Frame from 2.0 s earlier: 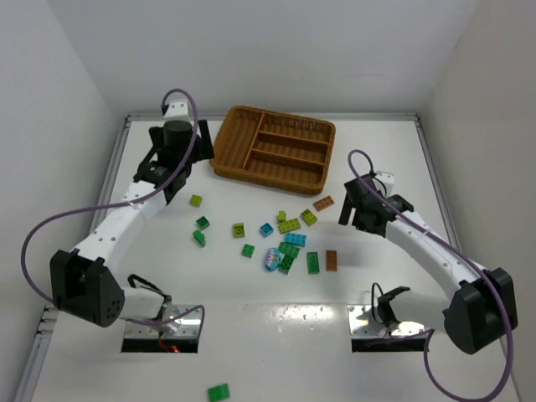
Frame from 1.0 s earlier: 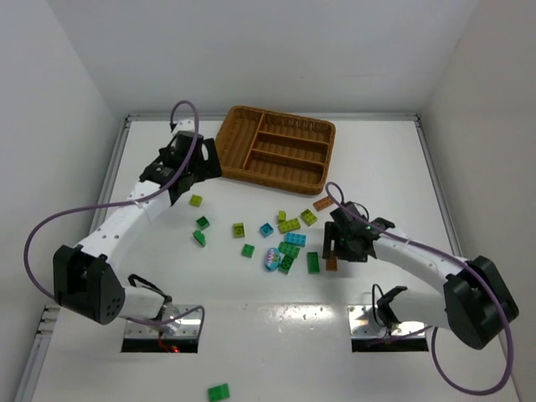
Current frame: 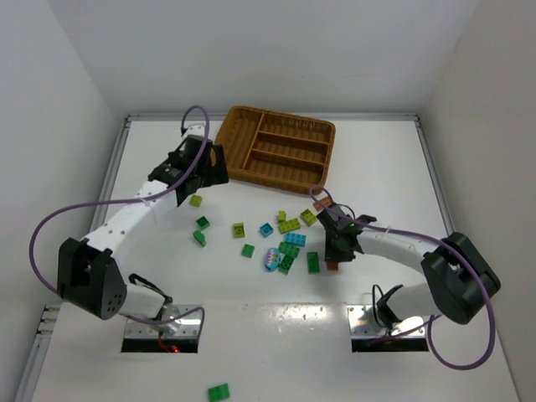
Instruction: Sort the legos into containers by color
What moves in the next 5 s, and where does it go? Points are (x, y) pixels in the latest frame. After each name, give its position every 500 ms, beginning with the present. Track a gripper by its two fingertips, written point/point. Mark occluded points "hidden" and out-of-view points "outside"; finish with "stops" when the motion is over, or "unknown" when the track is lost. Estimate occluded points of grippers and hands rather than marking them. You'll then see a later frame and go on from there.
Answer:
brown wicker divided tray: (273, 149) (273, 149) (273, 149) (273, 149) (273, 149) (273, 155) (267, 165) stops
flat brown lego: (332, 260) (312, 208) (292, 176) (284, 171) (278, 171) (279, 177) (278, 186) stops
flat brown lego: (323, 203) (323, 203) (323, 203) (323, 203) (323, 203) (324, 203) (325, 205) (325, 205) (325, 205) (331, 207) (339, 213)
robot's left gripper: (192, 178)/(222, 174) (205, 167)/(232, 161) (193, 168)/(218, 159) (188, 162)/(214, 153) (193, 167)/(217, 159) (194, 182)/(218, 175) (185, 190)/(212, 182) (188, 175)/(216, 167) (191, 177)/(219, 169) (193, 177)/(221, 170) (199, 178)/(228, 172)
robot's right gripper: (329, 260)/(335, 260) (310, 206)/(317, 207) (279, 157)/(286, 157) (273, 158)/(287, 159) (278, 171)/(293, 172) (288, 183)/(302, 184) (297, 186)/(314, 187) (323, 212)/(343, 217) (321, 211)/(336, 216) (328, 209)/(341, 214) (339, 213)/(356, 219)

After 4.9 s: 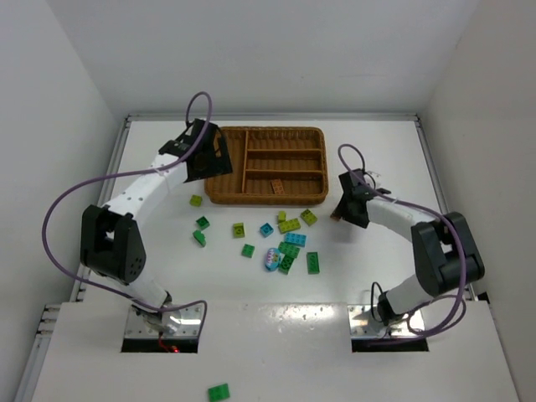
flat brown lego: (339, 213) (339, 213) hidden hidden hidden (292, 187) stops
square lime lego: (196, 200) (196, 200) (196, 200) (196, 200) (196, 200) (196, 200) (196, 200) (195, 198) (192, 191) (188, 184) (206, 165)
robot's left gripper: (198, 177)/(226, 171) (202, 178)/(231, 173) (202, 179)/(231, 173) (186, 201)/(214, 196) (173, 209)/(200, 202) (171, 206)/(198, 199) (177, 203)/(201, 198) (179, 206)/(200, 198) (170, 204)/(189, 195) (179, 202)/(187, 198) (198, 160)/(207, 156)
robot's right gripper: (342, 216)/(355, 222) (328, 211)/(347, 217) (341, 215)/(348, 217) (315, 174)/(321, 176) (292, 182)/(302, 183) (293, 183)/(309, 185) (300, 185)/(317, 187) (301, 188)/(318, 191) (301, 189)/(319, 192) (301, 190)/(319, 192) (311, 189)/(328, 192)

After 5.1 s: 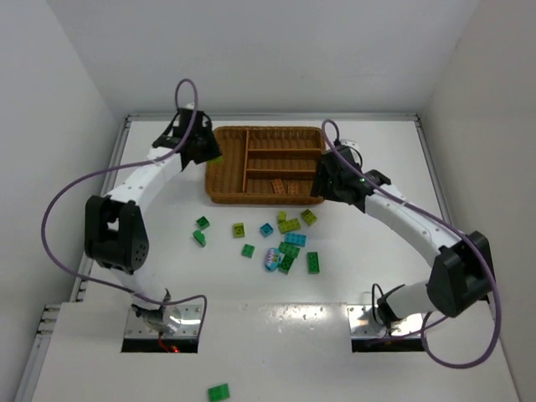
square lime lego: (216, 158) (229, 155) (237, 156) (239, 159) (239, 159) hidden hidden hidden (239, 158) stops
chunky lime lego: (239, 229) (239, 229) (239, 229) (239, 229) (238, 228) (230, 199) (237, 175) hidden (234, 173) stops
robot's left gripper: (212, 156)/(221, 152) (238, 154)/(247, 151) (219, 174)/(244, 168) (223, 221)/(247, 217) (231, 231)/(247, 229) (227, 200)/(237, 198) (217, 172)/(238, 166) (250, 198)/(274, 198) (272, 216)/(290, 218) (277, 216)/(286, 217) (263, 190)/(271, 190)
robot's right gripper: (315, 190)/(333, 193) (327, 198)/(346, 202) (323, 204)/(343, 209) (324, 209)/(344, 213) (325, 209)/(345, 213) (325, 209)/(346, 213) (326, 213)/(347, 217) (320, 218)/(341, 221) (330, 220)/(351, 224) stops

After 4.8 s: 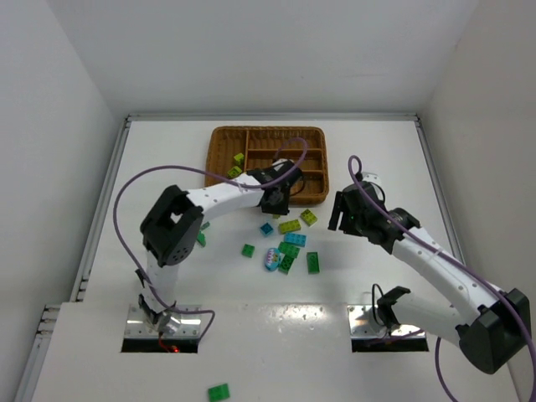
small lime lego: (276, 214) hidden (234, 190) hidden hidden hidden (234, 190) stops
long lime lego: (289, 225) (289, 225) (289, 225) (289, 225) (287, 225) (283, 223) (235, 165) (223, 174) stops
robot's left gripper: (274, 211)/(281, 212) (229, 168)/(236, 166) (234, 176)/(258, 175) (273, 217)/(296, 229) (281, 220)/(300, 232) (282, 221)/(289, 226) (233, 159)/(242, 160) (221, 154)/(247, 152) (213, 175)/(241, 173) (204, 175)/(231, 172) (195, 173)/(222, 168)
robot's right gripper: (331, 222)/(352, 226) (330, 224)/(351, 227) (330, 223)/(350, 227) (330, 227)/(351, 231) (336, 235)/(357, 239) (337, 237)/(358, 241) (334, 242)/(355, 246) (321, 236)/(344, 238) (300, 218)/(322, 215) (301, 219)/(313, 216) (301, 220)/(308, 218)

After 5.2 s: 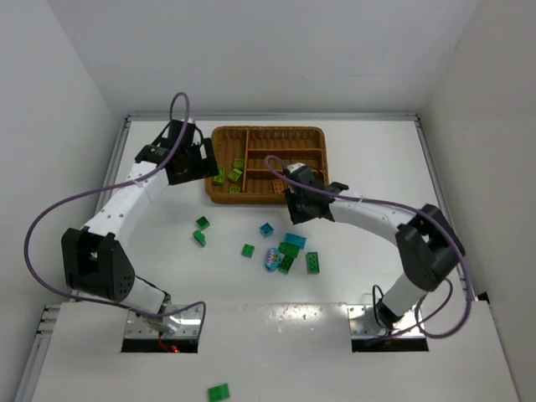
rectangular lime lego: hidden hidden (232, 175) (235, 185) stops
curved green lego: (199, 238) (199, 238) (199, 238) (200, 236) (213, 214) (254, 170) (280, 159) (288, 161) stops
long green lego: (313, 262) (313, 262) (313, 262) (313, 262) (313, 262) (313, 262) (313, 262) (313, 262) (315, 259) (310, 233) (284, 172)
robot's left gripper: (189, 179)/(215, 173) (168, 202)/(194, 191) (179, 237)/(202, 225) (195, 240)/(205, 235) (208, 220)/(215, 217) (257, 163)/(264, 162) (274, 154)/(286, 151) (264, 152)/(284, 148) (231, 157)/(253, 153) (199, 189)/(223, 182) (179, 221)/(206, 213)
robot's right gripper: (293, 217)/(301, 215) (240, 166)/(247, 164) (219, 168)/(238, 162) (251, 165)/(273, 159) (295, 185)/(319, 182) (332, 216)/(356, 220) (328, 231)/(354, 235) (307, 251)/(332, 252) (307, 266)/(322, 265) (305, 225)/(313, 225) (276, 162)/(284, 162)

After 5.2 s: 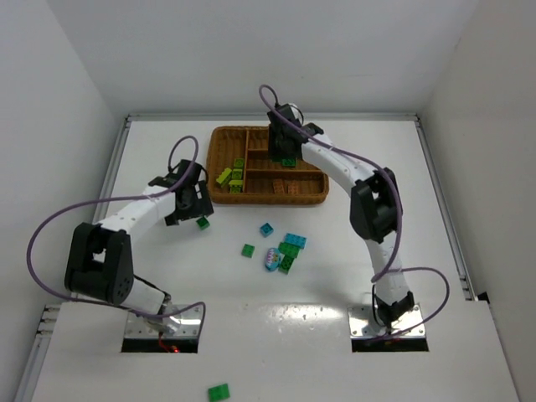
long green lego: (276, 153) (276, 158) (283, 167) stops
square green lego: (203, 223) (203, 223) (205, 219) (221, 193) (259, 159) (269, 161) stops
rectangular green lego: (286, 264) (286, 264) (286, 264) (286, 264) (286, 264) (286, 264) (286, 264) (296, 264) (305, 264) hidden hidden
robot's left gripper: (179, 223)/(206, 215) (182, 226)/(208, 219) (193, 225)/(206, 220) (218, 186)/(228, 182) (258, 158)/(267, 156) (258, 159)/(278, 154) (227, 170)/(251, 166) (219, 216)/(242, 214) (229, 235)/(254, 236) (236, 247)/(259, 250) (240, 248)/(249, 249)
robot's right gripper: (273, 155)/(280, 155) (262, 152)/(281, 152) (284, 151)/(305, 152) (316, 182)/(338, 183) (330, 233)/(352, 236) (295, 260)/(318, 257) (282, 271)/(304, 265) (286, 263)/(303, 260) (295, 264)/(311, 261) (305, 245)/(319, 244) (296, 168)/(309, 169)

